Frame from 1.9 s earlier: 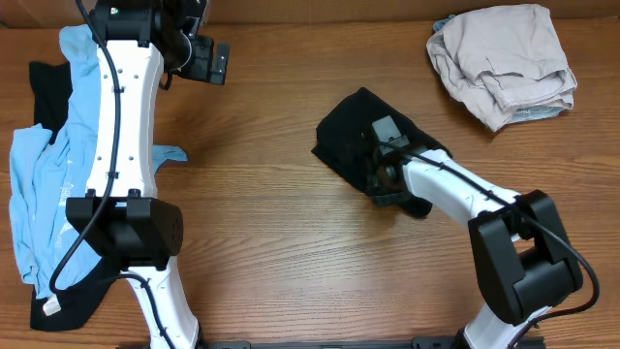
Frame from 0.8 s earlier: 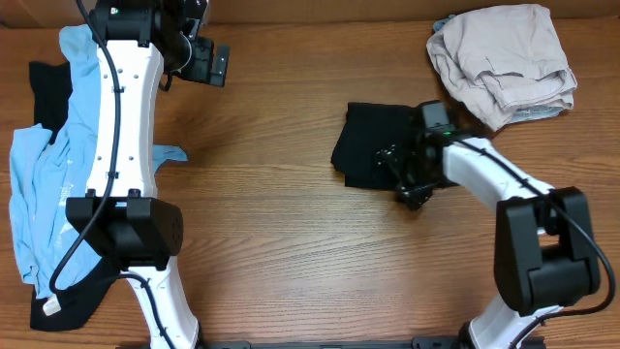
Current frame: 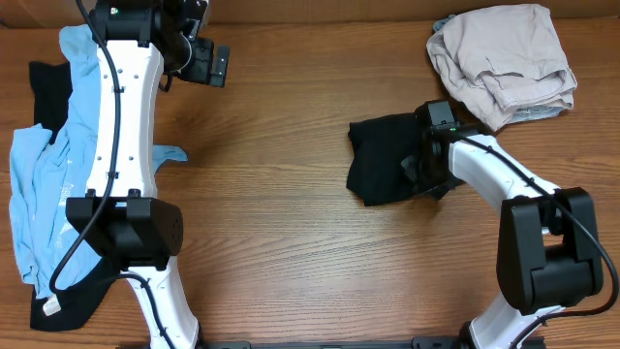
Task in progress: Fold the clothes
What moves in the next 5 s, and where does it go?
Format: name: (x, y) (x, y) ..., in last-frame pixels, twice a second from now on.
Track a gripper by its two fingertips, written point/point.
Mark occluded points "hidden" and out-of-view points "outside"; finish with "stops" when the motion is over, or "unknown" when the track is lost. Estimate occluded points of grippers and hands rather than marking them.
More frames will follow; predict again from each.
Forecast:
folded black garment: (407, 155) (418, 113) (440, 75) (471, 64) (501, 54) (513, 50) (514, 51) (517, 57) stops
robot's right gripper: (418, 183)/(419, 185) (420, 116)/(422, 117) (494, 18)/(495, 18) outside (525, 46)/(542, 59) (547, 50)/(579, 74) outside/(587, 0) (494, 58)/(534, 69) outside outside (563, 92)/outside

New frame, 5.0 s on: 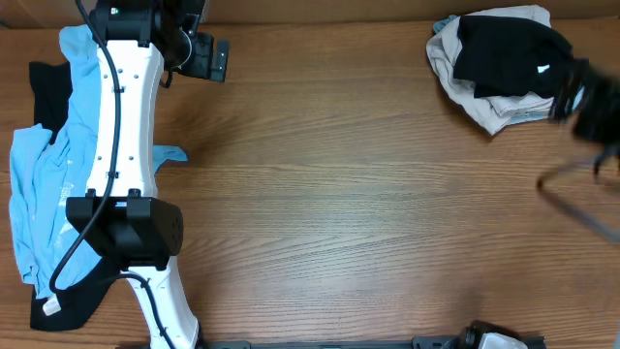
robot's left gripper: (173, 60)/(223, 66) (173, 60)/(223, 66) (173, 60)/(223, 66) (173, 60)/(223, 66) (173, 60)/(223, 66) (173, 60)/(223, 66) (184, 41)/(238, 53) outside/(184, 14) (149, 121)/(215, 138) (181, 180)/(236, 196) (181, 199)/(233, 209)
robot's right gripper: (560, 87)/outside (615, 136)/outside (458, 165)/(520, 149) (434, 195)/(486, 182) (430, 203)/(480, 193) stops

